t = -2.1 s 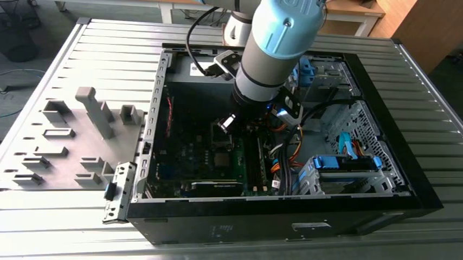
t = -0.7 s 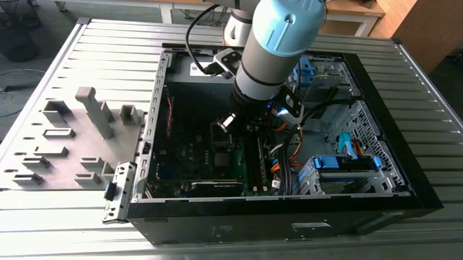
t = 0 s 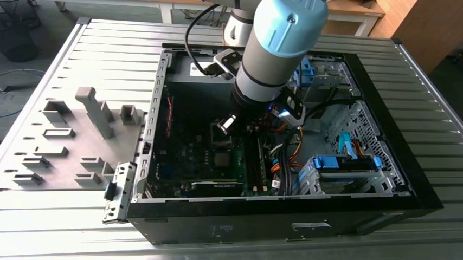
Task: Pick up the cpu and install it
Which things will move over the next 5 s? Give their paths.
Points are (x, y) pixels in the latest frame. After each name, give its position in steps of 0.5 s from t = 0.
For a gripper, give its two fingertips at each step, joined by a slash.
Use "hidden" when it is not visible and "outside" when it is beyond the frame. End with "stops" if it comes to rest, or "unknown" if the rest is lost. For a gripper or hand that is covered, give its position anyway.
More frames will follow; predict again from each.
metal CPU socket load plate: (221, 135) (221, 136) (221, 137) (221, 138) (221, 139) (221, 141) (221, 143) (221, 145) (221, 147) stops
gripper: (239, 132)/(239, 132) (239, 133)/(239, 133) (240, 134)/(240, 134) (240, 136)/(240, 136) (240, 138)/(240, 138) (240, 140)/(240, 140) (241, 142)/(240, 143) (241, 145)/(241, 145) (241, 147)/(241, 148) stops

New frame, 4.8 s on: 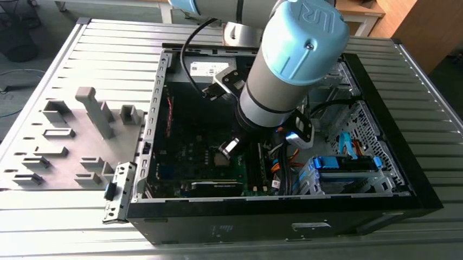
metal CPU socket load plate: (221, 149) (221, 153) (222, 159) stops

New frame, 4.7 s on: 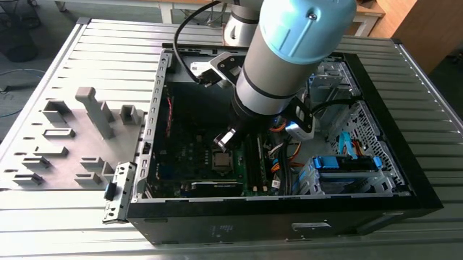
gripper: (238, 144)/(238, 144) (238, 144)/(238, 144) (239, 143)/(239, 143) (239, 141)/(239, 141) (240, 140)/(240, 140) (240, 139)/(240, 139) (240, 138)/(240, 138) (240, 138)/(240, 138) (240, 135)/(240, 135) (241, 131)/(241, 132) (241, 129)/(241, 129)

